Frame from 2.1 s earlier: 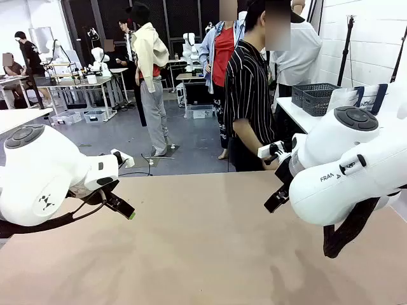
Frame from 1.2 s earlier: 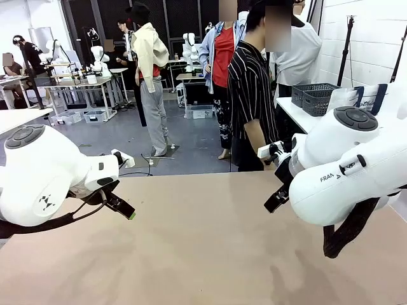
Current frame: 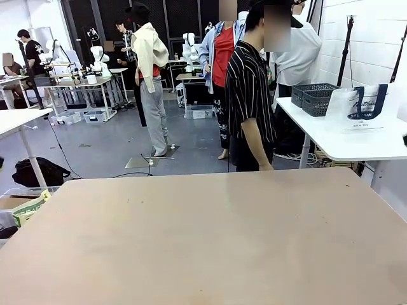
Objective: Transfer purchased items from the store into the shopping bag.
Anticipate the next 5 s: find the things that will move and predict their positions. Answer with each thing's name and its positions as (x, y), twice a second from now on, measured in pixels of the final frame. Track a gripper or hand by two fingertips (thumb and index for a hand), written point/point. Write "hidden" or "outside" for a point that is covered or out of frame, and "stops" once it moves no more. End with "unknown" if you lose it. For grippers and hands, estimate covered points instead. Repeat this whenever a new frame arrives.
white shopping bag with navy handles: (362, 109) (362, 109) (363, 109) (361, 107) (332, 101) (296, 104) (260, 107) (221, 124) (209, 140) (203, 158) (202, 209)
hand on the left: (275, 178)/(274, 185) (296, 139)/(298, 144) (324, 107)/(329, 109) (334, 102)/(340, 103) (305, 98)/(310, 97) (265, 100)/(270, 100) (225, 103)/(229, 103) (197, 109)/(196, 108) (195, 118)/(192, 118) (194, 132)/(190, 134) (205, 159)/(197, 160)
hand on the right: outside outside outside outside outside outside (245, 153)/(249, 159) (244, 167)/(249, 172) (256, 176)/(260, 182) (257, 178)/(260, 184) (252, 178)/(256, 184)

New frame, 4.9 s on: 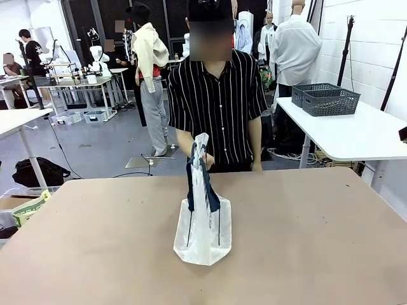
left gripper: outside outside outside (3, 164)/(7, 158) (77, 143)/(81, 138) (151, 123)/(154, 118) (174, 124)/(177, 119) (184, 129)/(187, 125) (195, 135)/(197, 132) (191, 139)/(195, 134) (188, 142)/(193, 137)
right gripper: (402, 142)/(399, 132) (402, 142)/(399, 132) (400, 139)/(397, 130) (397, 135)/(394, 126) (323, 114)/(320, 107) (249, 94)/(246, 87) (221, 108)/(217, 101) (204, 131)/(199, 124) (187, 154)/(182, 147) (185, 155)/(180, 148) (184, 156)/(179, 150)
hand on the left: (211, 159)/(201, 159) (185, 159)/(181, 165) outside outside outside outside outside outside (306, 105)/(310, 106) (312, 106)/(316, 108) (318, 108)/(322, 110)
hand on the right: (253, 177)/(257, 184) (248, 179)/(252, 186) outside outside outside (248, 169)/(251, 173) outside outside outside outside outside

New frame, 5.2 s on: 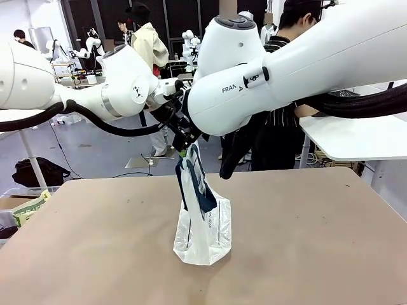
white shopping bag with navy handles: (200, 209) (200, 209) (200, 209) (200, 209) (200, 210) (201, 209) (202, 209) (202, 208) (205, 204) (192, 196) (176, 196)
dark gray plastic basket: (331, 102) (330, 103) (330, 104) (325, 105) (317, 105) (287, 119) (263, 135) (263, 148) (267, 152) (273, 158) (280, 176)
brown kraft notebook: hidden hidden hidden hidden hidden hidden (260, 137) (258, 150) (261, 153) (267, 159) (272, 178)
left gripper: (186, 144)/(192, 138) (187, 145)/(193, 139) (187, 146)/(194, 140) (187, 147)/(194, 141) (187, 147)/(194, 142) (187, 147)/(195, 141) (189, 147)/(196, 142) (189, 147)/(193, 144) (186, 148)/(188, 145) (151, 149)/(153, 147) (118, 157)/(120, 155)
right gripper: (183, 157)/(178, 151) (184, 158)/(179, 151) (185, 159)/(180, 152) (185, 160)/(180, 153) (184, 161)/(180, 154) (189, 165)/(184, 158) (194, 169)/(189, 162) (198, 170)/(196, 167) (207, 169)/(205, 166) (205, 159)/(202, 156) (193, 156)/(191, 154)
hand on the left: (320, 108)/(325, 111) (317, 109)/(323, 113) (314, 111)/(321, 115) (308, 110)/(314, 114) (299, 107)/(305, 110) (264, 119)/(270, 123) (239, 130)/(243, 135) outside outside (242, 152)/(241, 165) (243, 165)/(242, 179)
hand on the right: outside outside outside outside outside outside outside (284, 122)/(291, 132) (284, 123)/(291, 134) (287, 127)/(295, 137) (294, 140)/(302, 150)

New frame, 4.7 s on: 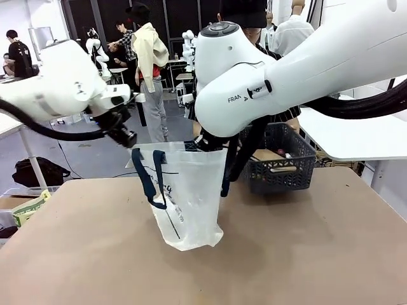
white shopping bag with navy handles: (185, 192) (171, 197) (165, 195) stops
dark gray plastic basket: (277, 160) (281, 182) stops
brown kraft notebook: (270, 161) (272, 184) (272, 186) (272, 186) (272, 186) (272, 186) (272, 186) (272, 186) (272, 182) (263, 165) (205, 146)
left gripper: (134, 150)/(135, 148) (116, 157)/(118, 154) (128, 147)/(131, 144) stops
right gripper: (203, 154)/(200, 151) (188, 159)/(186, 156) (182, 166)/(179, 164) (186, 165)/(183, 163) stops
hand on the left: (242, 152)/(241, 165) (243, 169)/(242, 184) (239, 171)/(241, 182) outside outside outside outside (268, 167)/(275, 163) (284, 187)/(294, 187) (270, 160)/(278, 157) (210, 126)/(212, 126)
hand on the right: (289, 128)/(298, 139) (294, 145)/(302, 153) (285, 148)/(292, 153) (266, 155)/(271, 159) (265, 155)/(269, 159) (265, 154)/(270, 159) (269, 154)/(273, 159) outside outside outside outside

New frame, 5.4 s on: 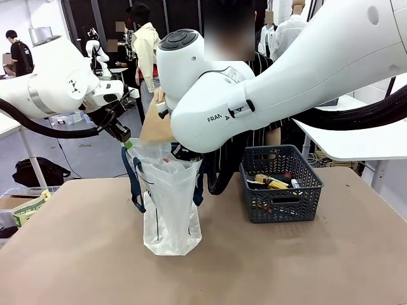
brown kraft notebook: (159, 130) (162, 155) (165, 181) (167, 191) (167, 191) (167, 191) (167, 191) (167, 191) (167, 191) hidden hidden
yellow and black hand tool: (279, 186) (279, 186) (279, 186) (279, 186) (279, 187) (283, 180) hidden (162, 129) (169, 197) hidden hidden
hand on the left: (163, 98)/(159, 102) (160, 115)/(156, 121) (158, 132)/(152, 140) (192, 154)/(191, 161) (250, 180)/(257, 184) (287, 186)/(299, 190) (227, 154)/(231, 158) (158, 129)/(152, 130) (171, 151)/(160, 165) (179, 136)/(173, 139) (236, 170)/(239, 173)

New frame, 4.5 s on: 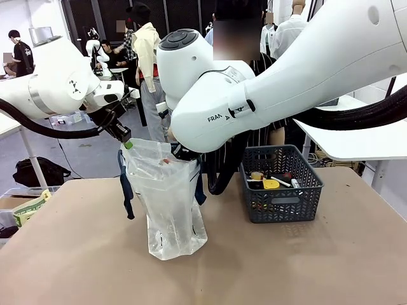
yellow tape measure: (271, 185) (271, 185) (274, 190) (278, 194) (267, 172) (257, 151) hidden (157, 156) hidden hidden hidden
red and black screwdriver: (263, 207) (263, 207) (263, 207) (263, 207) hidden hidden hidden (141, 142) hidden hidden hidden
hand on the left: (179, 136)/(173, 139) (236, 170)/(239, 173) (268, 195)/(277, 197) (262, 196)/(272, 197) (255, 172)/(262, 171) (247, 148)/(253, 146) (198, 134)/(196, 134) (150, 146)/(155, 147) (145, 148)/(153, 150) (160, 143)/(161, 145) (175, 138)/(170, 141)

